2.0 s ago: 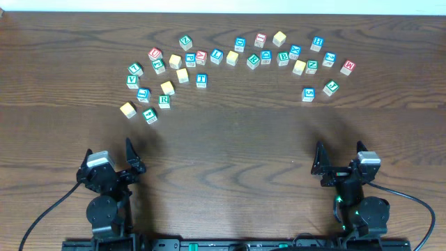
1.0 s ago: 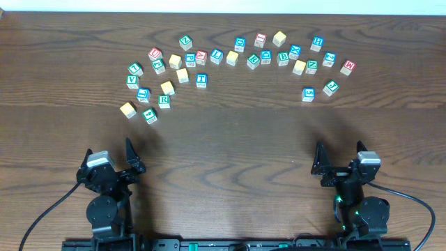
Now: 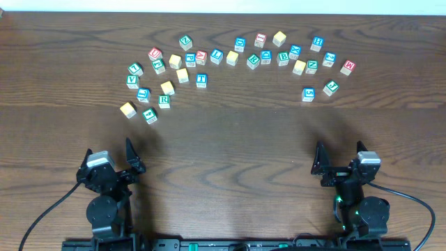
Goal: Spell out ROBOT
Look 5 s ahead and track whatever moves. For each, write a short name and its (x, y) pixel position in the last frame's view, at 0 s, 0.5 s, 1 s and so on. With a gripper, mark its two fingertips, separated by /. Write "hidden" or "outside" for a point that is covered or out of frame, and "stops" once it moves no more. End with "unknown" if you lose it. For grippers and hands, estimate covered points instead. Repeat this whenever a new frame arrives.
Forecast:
robot's left gripper: (92, 151)/(127, 140) (92, 150)/(127, 140) (91, 150)/(126, 139) (94, 145)/(130, 137) (82, 139)/(122, 130) (76, 126)/(117, 117) (76, 112)/(117, 104) (92, 94)/(132, 89) (138, 97)/(170, 94) (148, 105)/(171, 102) (151, 99)/(170, 95)

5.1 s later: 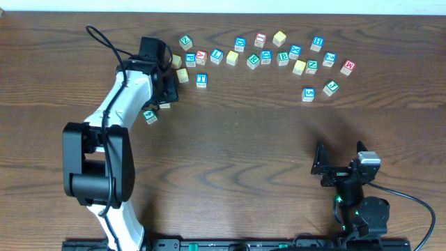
robot's left gripper: (152, 99)/(171, 95) (156, 101)/(170, 99) (156, 101)/(170, 98) (158, 100)/(169, 98) (159, 100)/(169, 98) (159, 100)/(169, 98) (160, 103)/(170, 101) (160, 102)/(168, 100) (200, 99)/(209, 99) (207, 104)/(216, 104) (212, 108)/(220, 108)

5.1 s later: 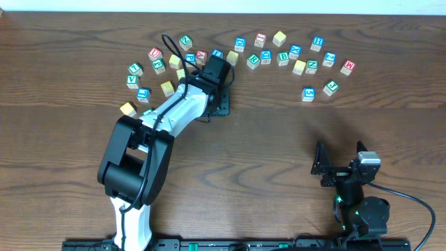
robot's left gripper: (213, 107)/(221, 107) (215, 108)/(223, 108) (213, 107)/(225, 108) (213, 107)/(225, 108) (214, 106)/(225, 107) (214, 105)/(225, 106) (214, 104)/(227, 106) (212, 107)/(226, 108) (212, 93)/(227, 94) (192, 71)/(208, 70) (181, 80)/(197, 79)

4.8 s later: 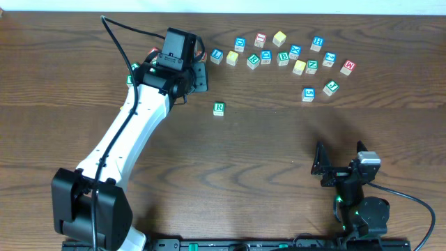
robot's left gripper: (187, 76)/(203, 75) (150, 82)/(169, 79) (117, 86)/(137, 80) (113, 91)/(134, 85) stops
robot's right gripper: (321, 142)/(357, 143) (321, 142)/(357, 143) (322, 141)/(358, 140) (327, 121)/(370, 114) (321, 74)/(361, 67) (307, 55)/(342, 53) (291, 61)/(311, 61) (288, 64)/(307, 69) (287, 59)/(305, 64) (288, 59)/(306, 64) (290, 63)/(305, 66)

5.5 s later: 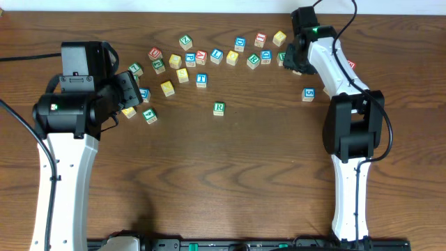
yellow O block: (299, 68) (299, 68) (299, 68) hidden (270, 82) (257, 92) (246, 100) (236, 109) stops
robot's right gripper: (293, 64)/(305, 67) (293, 62)/(305, 64) (294, 66)/(302, 68) (294, 69)/(300, 70) (267, 82)/(273, 83) (238, 103)/(244, 102) (230, 110)/(237, 108) (229, 111)/(236, 110) (228, 110)/(239, 109) (230, 106)/(241, 105) (246, 111)/(252, 110)

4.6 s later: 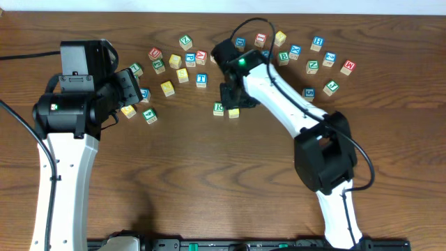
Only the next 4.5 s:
robot's left gripper: (113, 88)/(135, 82) (113, 88)/(135, 82) (113, 88)/(135, 82) (113, 88)/(135, 82) (113, 88)/(135, 82) (113, 88)/(135, 82) (113, 88)/(135, 82) (113, 88)/(135, 81) (121, 87)/(142, 82) (172, 88)/(179, 87)
robot's right gripper: (233, 104)/(244, 103) (246, 111)/(251, 111) (242, 115)/(249, 115) (237, 113)/(246, 113) (238, 114)/(244, 113) (229, 122)/(236, 121) (229, 120)/(231, 120) (229, 117)/(230, 117) (230, 114)/(230, 114) (240, 102)/(241, 102)

